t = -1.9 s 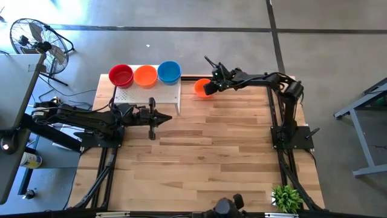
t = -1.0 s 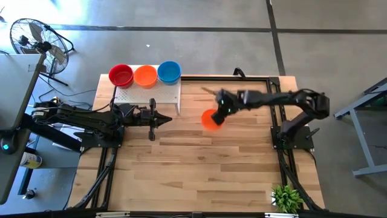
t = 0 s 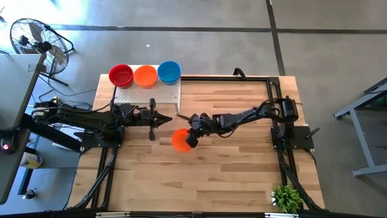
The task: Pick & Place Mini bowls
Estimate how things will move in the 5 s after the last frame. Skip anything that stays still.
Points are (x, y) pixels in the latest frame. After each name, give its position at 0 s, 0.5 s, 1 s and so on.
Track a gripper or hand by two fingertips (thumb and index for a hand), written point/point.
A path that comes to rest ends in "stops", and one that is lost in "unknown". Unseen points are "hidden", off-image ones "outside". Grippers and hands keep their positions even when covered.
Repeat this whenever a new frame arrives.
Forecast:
orange mini bowl: (183, 140) (183, 140) (182, 140) (181, 140) (180, 140) (180, 140) (181, 139) (175, 121) (160, 86) (149, 73) (148, 74)
robot's left gripper: (173, 119)/(173, 119) (173, 119)/(173, 119) (173, 120)/(173, 120) (173, 124)/(173, 124) (175, 133)/(175, 133) (175, 147)/(174, 151) (177, 148)/(176, 150) (179, 144)/(179, 144) (161, 94)/(161, 94) (151, 81)/(151, 81) (148, 77)/(148, 77)
robot's right gripper: (187, 131)/(187, 131) (187, 131)/(187, 131) (185, 131)/(186, 130) (188, 128)/(189, 127) (204, 131)/(204, 131) (215, 130)/(215, 130) stops

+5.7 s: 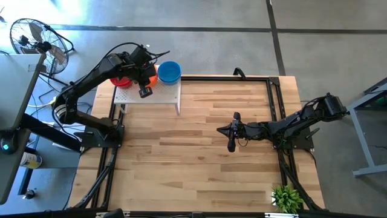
robot's left gripper: (149, 81)/(149, 81) (147, 78)/(149, 83) (164, 89)/(164, 89) (169, 103)/(169, 104) (163, 104)/(163, 104) (157, 108)/(157, 108) (152, 106)/(152, 106) stops
robot's right gripper: (217, 130)/(217, 130) (217, 130)/(217, 130) (216, 132)/(216, 132) (225, 122)/(225, 122) (240, 117)/(240, 116) (244, 115)/(244, 115) (244, 115)/(244, 115) (245, 110)/(245, 110) stops

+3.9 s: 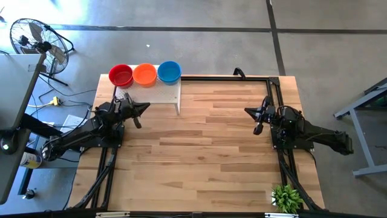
human hand: outside outside outside (16, 157)/(1, 150) (18, 152)/(10, 139) (20, 151)/(12, 136) (20, 151)/(10, 136) (19, 153)/(8, 137) stops

